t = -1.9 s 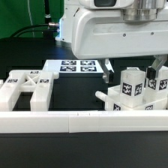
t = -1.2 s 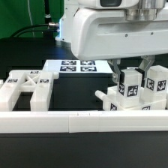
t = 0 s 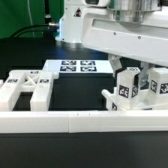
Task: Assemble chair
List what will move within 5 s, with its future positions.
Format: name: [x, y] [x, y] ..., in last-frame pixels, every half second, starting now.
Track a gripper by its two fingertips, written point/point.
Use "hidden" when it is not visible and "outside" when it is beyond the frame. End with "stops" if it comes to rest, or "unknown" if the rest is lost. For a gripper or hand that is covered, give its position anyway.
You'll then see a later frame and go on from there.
white chair leg: [160, 86] [162, 88] [162, 88] [162, 88] [162, 88] [161, 88] [161, 88] [162, 89] [162, 90] stops
white chair seat: [136, 103] [139, 103] [139, 103] [139, 103] [139, 103] [139, 103] [139, 103] [141, 104] [142, 104] stops
gripper: [122, 80]/[137, 84] [123, 79]/[139, 85] [112, 79]/[148, 86] [112, 82]/[151, 83] [112, 84]/[147, 81] [121, 83]/[138, 82] [122, 82]/[139, 83] [118, 79]/[133, 83] [116, 79]/[136, 86] [111, 77]/[149, 82] [111, 79]/[148, 80]

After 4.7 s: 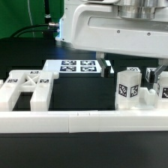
white chair leg: [128, 90] [128, 90] [128, 90] [128, 90] [130, 91] [130, 91] [133, 92] stops
gripper: [110, 77]/[148, 82] [113, 81]/[149, 79] [116, 83]/[142, 79] [122, 82]/[135, 80] [123, 81]/[139, 82] [123, 80]/[140, 83] [126, 80]/[139, 84] [117, 78]/[150, 85] [113, 80]/[152, 83] [115, 83]/[150, 81] [117, 84]/[147, 80]

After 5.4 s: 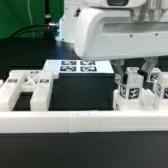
white chair leg: [130, 91] [128, 91] [123, 87] [123, 86] [123, 86] [124, 87] [126, 87] [127, 86] stops
white chair leg: [163, 91] [162, 91] [161, 91] [160, 89] [160, 88] [160, 87] [159, 86] [159, 83] stops
white chair seat: [142, 105] [142, 104] [141, 98] [141, 100] [140, 101] [140, 101] [139, 101] [137, 100] stops
gripper: [125, 83]/[139, 81] [120, 81]/[137, 82] [114, 79]/[133, 82] [109, 75]/[146, 78] [111, 72]/[149, 74] [114, 73]/[152, 74] [112, 75]/[149, 76] [109, 77]/[145, 77] [102, 77]/[136, 77] [100, 78]/[133, 78] [95, 89]/[126, 89]

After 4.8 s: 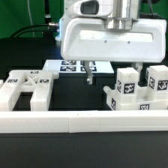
white chair leg: [127, 86] [127, 86] [127, 86] [129, 85] [127, 77] [123, 65] [119, 63] [111, 72] [103, 81] [90, 89] [87, 91]
white chair leg: [159, 83] [159, 83] [159, 83] [160, 83] [160, 77] [157, 67] [154, 65] [147, 71] [136, 81] [120, 92] [117, 95]
white chair seat: [137, 100] [137, 100] [137, 100] [139, 99] [136, 94] [132, 83] [129, 77] [122, 73] [114, 70] [109, 72] [108, 73]
gripper: [97, 83]/[128, 83] [95, 96]/[126, 96] [99, 102]/[128, 102] [109, 102]/[118, 102] [111, 100]/[113, 100] [98, 77]/[100, 77] [101, 76]/[102, 76] [96, 71]/[97, 71] [87, 72]/[88, 71] [82, 73]/[87, 73] [68, 76]/[95, 75]

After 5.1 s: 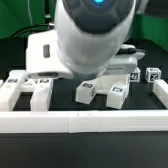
white chair backrest: [28, 90] [28, 90] [28, 90] [28, 90] [28, 90] [28, 90] [28, 90] [28, 90] [28, 90] [28, 87] [28, 75]
gripper: [65, 77]/[94, 75] [57, 69]/[91, 66] [40, 75]/[75, 71] [31, 75]/[66, 72] [19, 86]/[54, 84] [15, 89]/[50, 87] [24, 93]/[57, 91] [25, 98]/[57, 96] [24, 103]/[55, 102] [36, 103]/[50, 102] [37, 85]/[52, 84]

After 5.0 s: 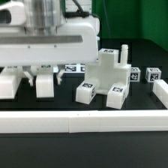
white chair backrest: [28, 75] [30, 49] [37, 44] [66, 31] [105, 27] [107, 30] [108, 32] [108, 36] [110, 36] stops
gripper: [37, 85]/[52, 84] [41, 52]/[56, 51] [41, 53]/[56, 53] [68, 32]/[81, 32] [106, 32]/[120, 32] [111, 36]/[125, 36] [112, 37]/[126, 38] [112, 43]/[126, 43] [116, 43]/[130, 43] stops

